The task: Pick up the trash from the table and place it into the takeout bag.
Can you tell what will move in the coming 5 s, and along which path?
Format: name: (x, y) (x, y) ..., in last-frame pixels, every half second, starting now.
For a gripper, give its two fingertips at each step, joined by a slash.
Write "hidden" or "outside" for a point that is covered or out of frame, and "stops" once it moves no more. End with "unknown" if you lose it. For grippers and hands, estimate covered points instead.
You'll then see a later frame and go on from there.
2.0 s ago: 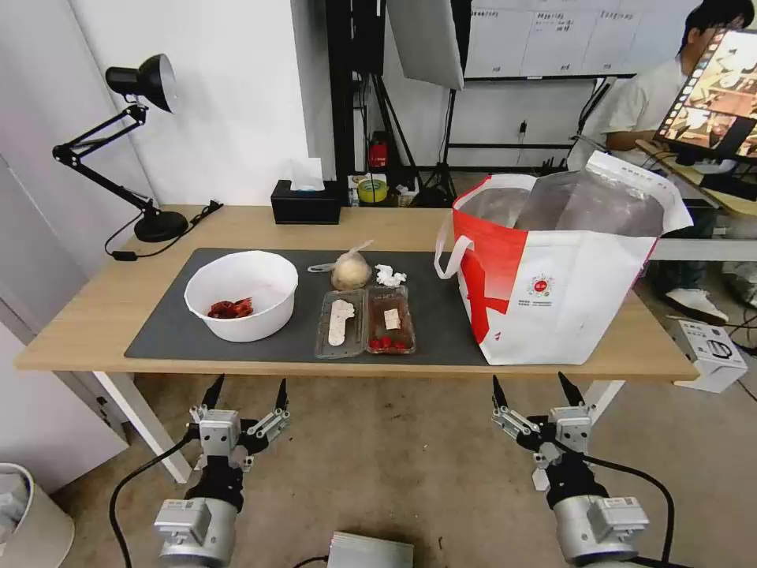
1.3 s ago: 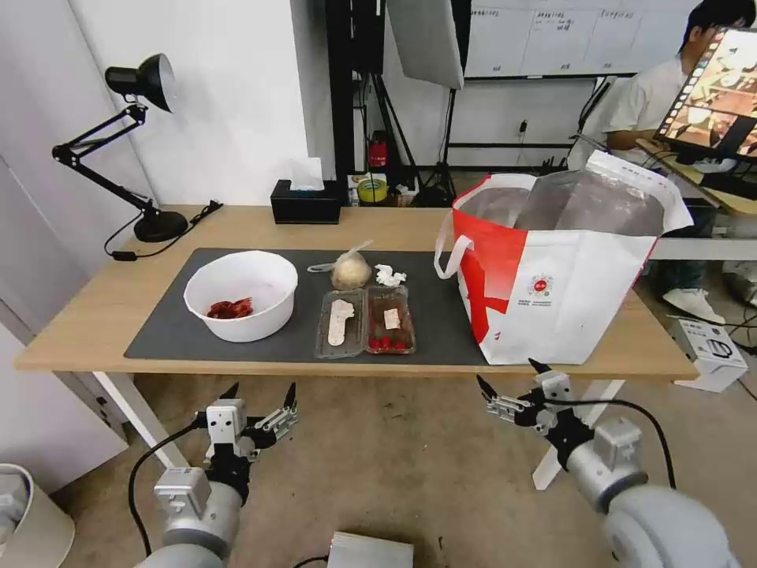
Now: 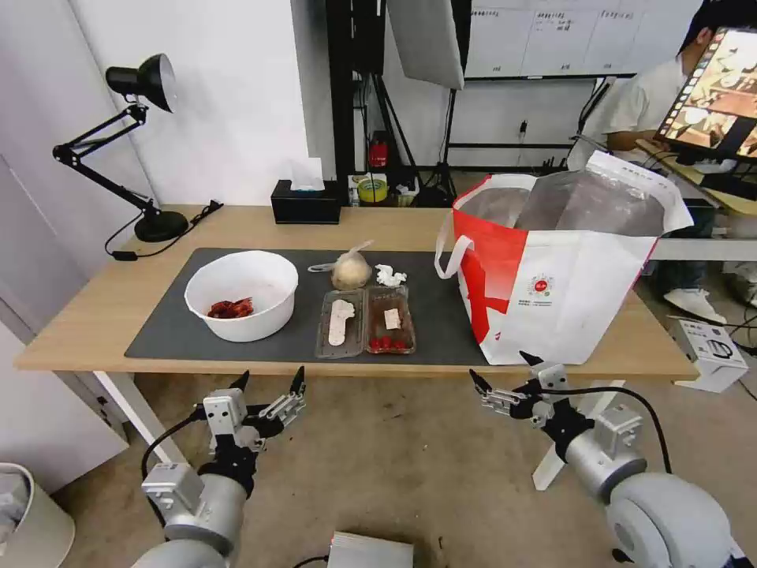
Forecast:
robot's left gripper: (246, 375)/(303, 369) (289, 385)/(332, 365) (307, 384)/(345, 359) (329, 383)/(366, 356) (346, 372)/(380, 344) (360, 362)/(390, 333) (359, 363)/(389, 332) (356, 359)/(385, 328) (351, 360)/(379, 329) (347, 358)/(375, 325) (348, 350)/(374, 316)
robot's right gripper: (522, 355)/(472, 373) (521, 355)/(471, 373) (501, 348)/(453, 368) (498, 346)/(451, 365) (501, 345)/(453, 364) (507, 347)/(459, 366) (509, 349)/(461, 367) (511, 353)/(463, 371) stops

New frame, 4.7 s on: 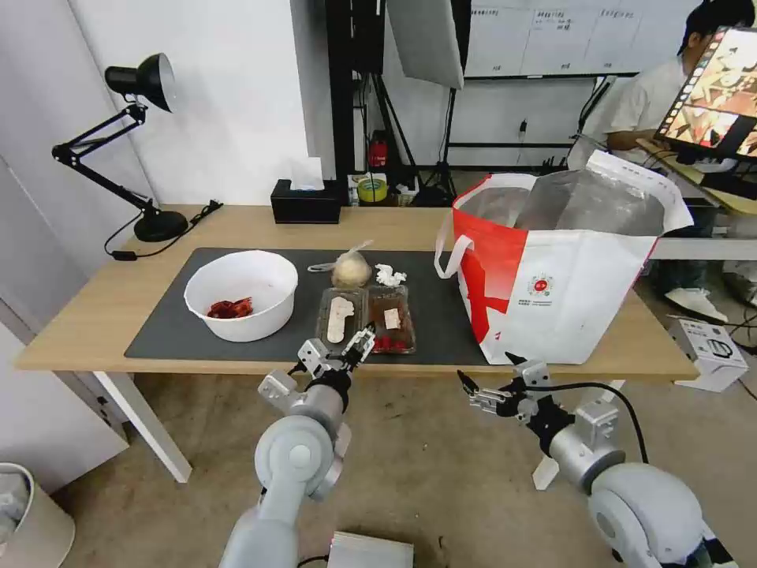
clear plastic clamshell food box: (365, 321) (368, 314) (371, 311) (379, 311) (388, 313) stops
robot's left gripper: (347, 356)/(374, 323) (350, 346)/(376, 313) (348, 340)/(373, 306) (349, 329)/(375, 296) (359, 323)/(384, 289) (384, 324)/(415, 294) (366, 308)/(400, 298) (392, 298)/(403, 303) (402, 312)/(402, 312) (395, 324)/(395, 324) (388, 325)/(388, 326)
robot's right gripper: (508, 356)/(460, 374) (509, 360)/(461, 377) (508, 363)/(460, 381) (513, 360)/(464, 378) (519, 361)/(470, 378) (530, 363)/(479, 380) (531, 362)/(480, 379) (533, 359)/(482, 375) (534, 360)/(483, 375) (534, 349)/(484, 362) (509, 333)/(467, 337)

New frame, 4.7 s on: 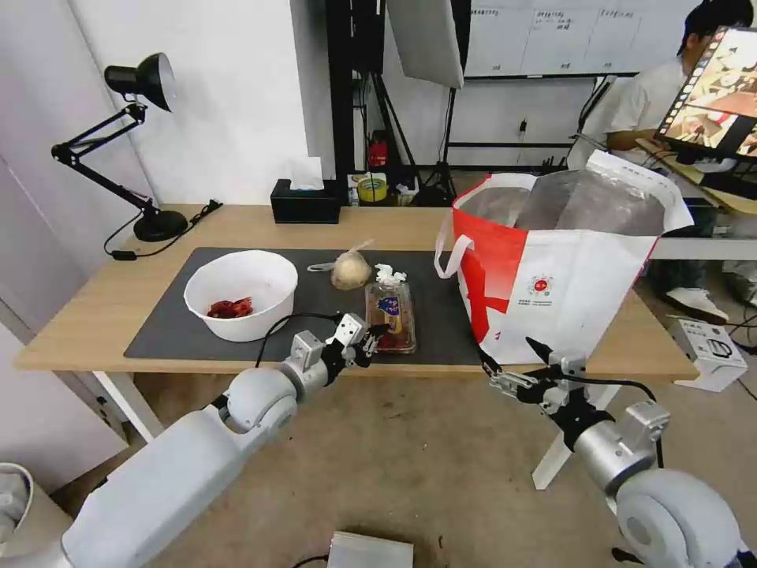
robot's right gripper: (529, 342)/(480, 353) (497, 332)/(464, 325) (478, 329)/(454, 309) (455, 324)/(428, 301) (444, 320)/(414, 297) (431, 312)/(400, 291) (421, 315)/(389, 294) (414, 318)/(380, 301) (409, 315)/(375, 298) (404, 316)/(369, 299) (402, 317)/(366, 303)

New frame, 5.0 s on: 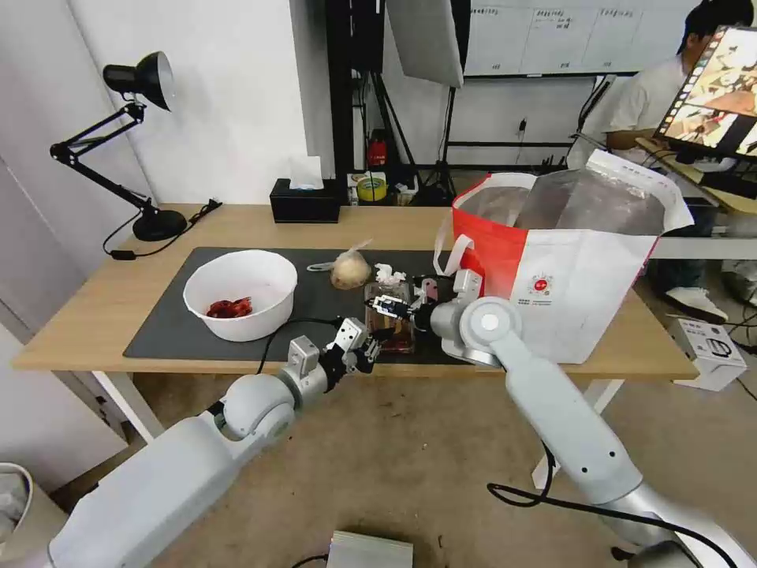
clear plastic clamshell food box: (389, 318) (387, 318) (385, 318) (383, 318) (383, 318) (381, 317) (386, 281) (403, 194) (496, 156) (577, 151) (566, 175)
robot's left gripper: (393, 330)/(393, 330) (394, 330)/(394, 330) (395, 329)/(395, 329) (394, 326)/(394, 326) (388, 325)/(388, 325) (342, 331)/(342, 331) (299, 340)/(320, 351) (251, 340)/(299, 360) (256, 341)/(305, 361) (260, 337)/(308, 358) (260, 334)/(309, 356)
robot's right gripper: (402, 317)/(366, 303) (397, 319)/(361, 305) (397, 322)/(368, 312) (391, 322)/(382, 319) (389, 319)/(389, 319) (388, 313)/(388, 313) (384, 285)/(384, 285) (416, 181)/(416, 181) (511, 142)/(511, 141) (593, 140)/(593, 140) (582, 166)/(582, 166)

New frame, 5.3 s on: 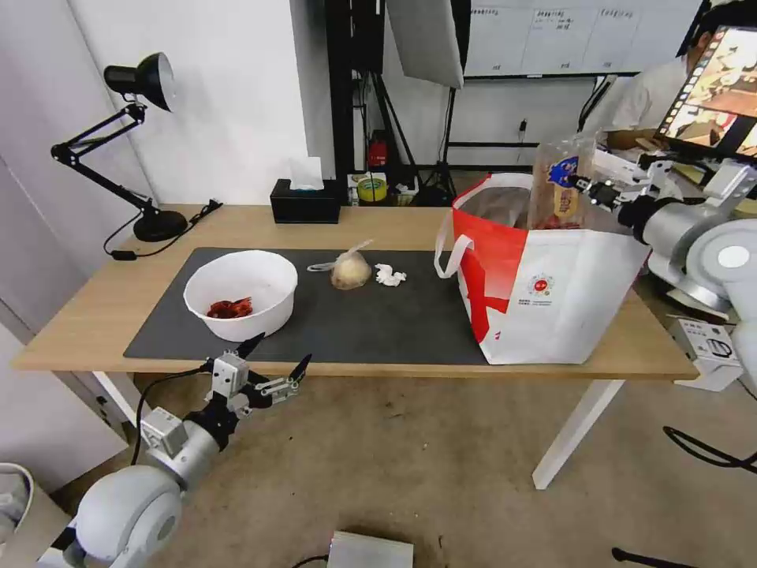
clear plastic clamshell food box: (559, 189) (550, 203) (549, 207) hidden hidden hidden hidden hidden hidden hidden hidden
robot's left gripper: (262, 335)/(310, 357) (266, 336)/(314, 359) (266, 336)/(315, 358) (266, 333)/(315, 357) (257, 332)/(307, 355) (245, 333)/(297, 353) (233, 355)/(283, 372) (227, 365)/(277, 379) (224, 367)/(274, 376) stops
robot's right gripper: (573, 178)/(573, 178) (562, 195)/(562, 195) (561, 202)/(559, 200) (571, 201)/(550, 184) (525, 180)/(485, 181) (474, 275)/(433, 297) (482, 322)/(440, 340) (498, 339)/(454, 356) (496, 362)/(453, 378) (494, 357)/(451, 373) (463, 342)/(421, 359)

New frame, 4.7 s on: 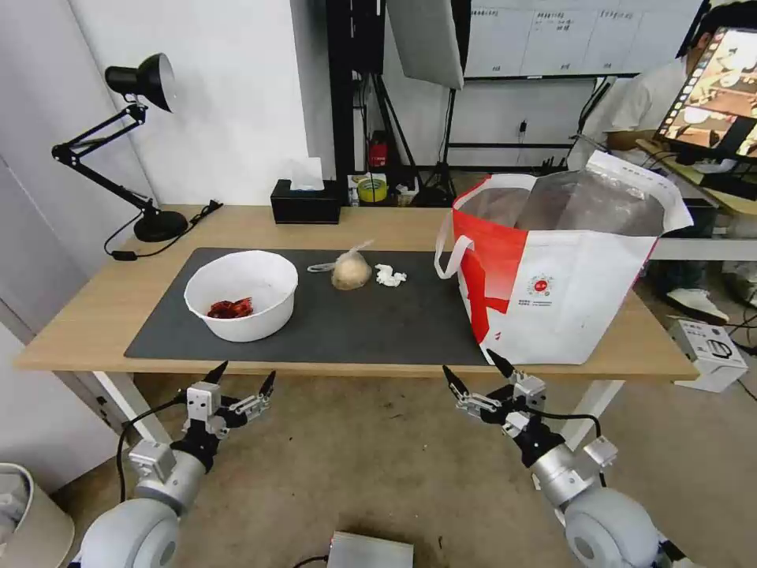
robot's right gripper: (489, 354)/(446, 370) (445, 337)/(402, 353) (419, 301)/(374, 313) (412, 274)/(367, 283) (418, 273)/(375, 276) (418, 265)/(376, 268) (413, 263)/(372, 267) (418, 269)/(378, 273) (420, 275)/(380, 279) (411, 272)/(386, 275) (397, 273)/(394, 273)

